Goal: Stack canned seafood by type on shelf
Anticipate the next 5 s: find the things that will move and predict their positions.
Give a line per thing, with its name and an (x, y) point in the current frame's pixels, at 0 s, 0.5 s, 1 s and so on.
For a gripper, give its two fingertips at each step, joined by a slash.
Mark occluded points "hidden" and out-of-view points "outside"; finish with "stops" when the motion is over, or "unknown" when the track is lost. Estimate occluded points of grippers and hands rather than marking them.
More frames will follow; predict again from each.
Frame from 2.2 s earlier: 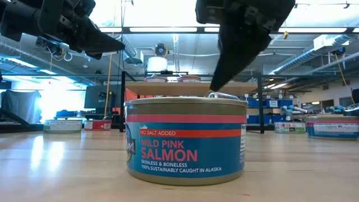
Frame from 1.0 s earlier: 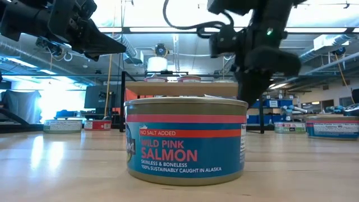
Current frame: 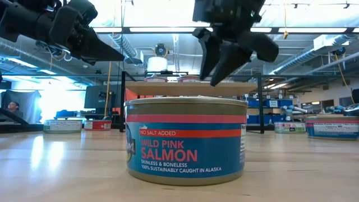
blue and pink salmon can: hidden hidden hidden hidden hidden hidden (229, 117) (233, 116) (234, 116) (217, 93) (205, 82)
robot's left gripper: (124, 58)/(124, 58) (123, 60)/(123, 60) (123, 69)/(123, 69) (125, 68)/(125, 68) stops
robot's right gripper: (212, 85)/(202, 80) (220, 106)/(197, 94) (220, 111)/(197, 99) (212, 108)/(196, 100) (208, 100)/(195, 94) (211, 100)/(203, 97) (218, 106)/(211, 102) (225, 106)/(218, 104) (225, 106)/(218, 103) (212, 82)/(205, 78) (186, 46)/(183, 36)

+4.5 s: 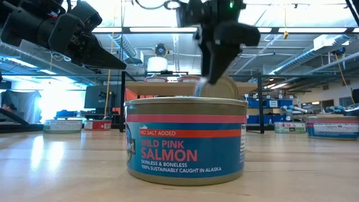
blue and pink salmon can: (217, 93) (205, 82) (193, 71) (187, 65) (190, 67) (191, 69) stops
robot's left gripper: (125, 66)/(125, 66) (125, 66)/(125, 66) (125, 66)/(125, 66) (125, 66)/(125, 66) (125, 66)/(125, 66) (125, 66)/(125, 66) (125, 66)/(125, 66) (126, 66)/(126, 65) (126, 66)/(126, 66) (127, 63)/(127, 63) (130, 49)/(130, 49)
robot's right gripper: (212, 82)/(205, 78) (186, 46)/(183, 36) (180, 57)/(178, 49) (183, 64)/(181, 56) (186, 67)/(183, 59) (189, 71)/(185, 61) (185, 65)/(181, 55) (177, 45)/(178, 44) (162, 53)/(162, 53) (177, 39)/(177, 39) (184, 51)/(184, 51)

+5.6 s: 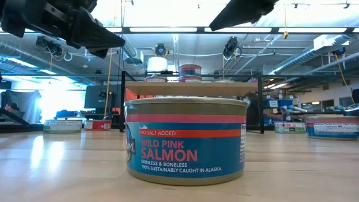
robot's left gripper: (123, 42)/(122, 41) (117, 50)/(117, 49) (117, 44)/(117, 43) (116, 43)/(116, 42) (116, 43)/(116, 42) (117, 40)/(117, 40) (117, 40)/(117, 40) (117, 41)/(117, 40) (117, 41)/(117, 40) (117, 42)/(117, 42) (119, 43)/(118, 43)
robot's right gripper: (211, 30)/(211, 30) (268, 68)/(268, 68) (296, 90)/(296, 90) (294, 105)/(294, 105) (301, 115)/(301, 115) (304, 124)/(304, 124) (316, 125)/(316, 125) (310, 123)/(310, 123) (284, 118)/(284, 118) (273, 99)/(273, 99) (279, 124)/(279, 124)

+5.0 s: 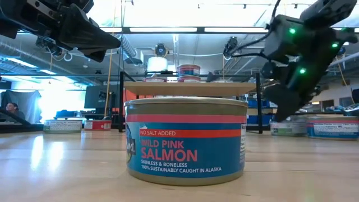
green tuna can: (288, 128) (234, 128) hidden hidden hidden hidden hidden hidden hidden hidden hidden
robot's right gripper: (279, 124)/(279, 124) (267, 114)/(267, 114) (234, 96)/(239, 97) (216, 97)/(235, 101) (222, 106)/(241, 104) (224, 122)/(240, 119) (229, 121)/(231, 121) (236, 107)/(237, 107) (218, 93)/(224, 94) (203, 88)/(221, 91) (203, 99)/(222, 100)

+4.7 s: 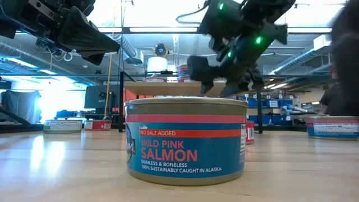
robot's right gripper: (202, 95)/(221, 97) (204, 101)/(222, 102) (206, 108)/(220, 108) (205, 113)/(211, 113) (193, 108)/(193, 108) (193, 100)/(193, 100) (185, 94)/(186, 93) (182, 87)/(183, 86) (199, 82)/(199, 82) (190, 95)/(194, 95) (197, 109)/(212, 107)

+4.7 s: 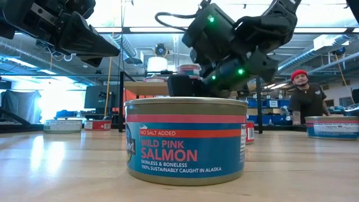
red seafood can: (234, 132) (234, 132) (234, 132) (234, 132) (234, 132) (234, 132) (234, 132) (237, 133) (243, 134) (263, 135) (266, 136)
robot's right gripper: (190, 101)/(200, 100) (200, 115)/(217, 113) (204, 120)/(221, 118) (211, 124)/(228, 122) (217, 121)/(235, 119) (220, 120)/(236, 118) (226, 122)/(231, 121) (227, 122)/(227, 122) (223, 131)/(223, 131) (222, 114)/(222, 114) (231, 98)/(231, 98)

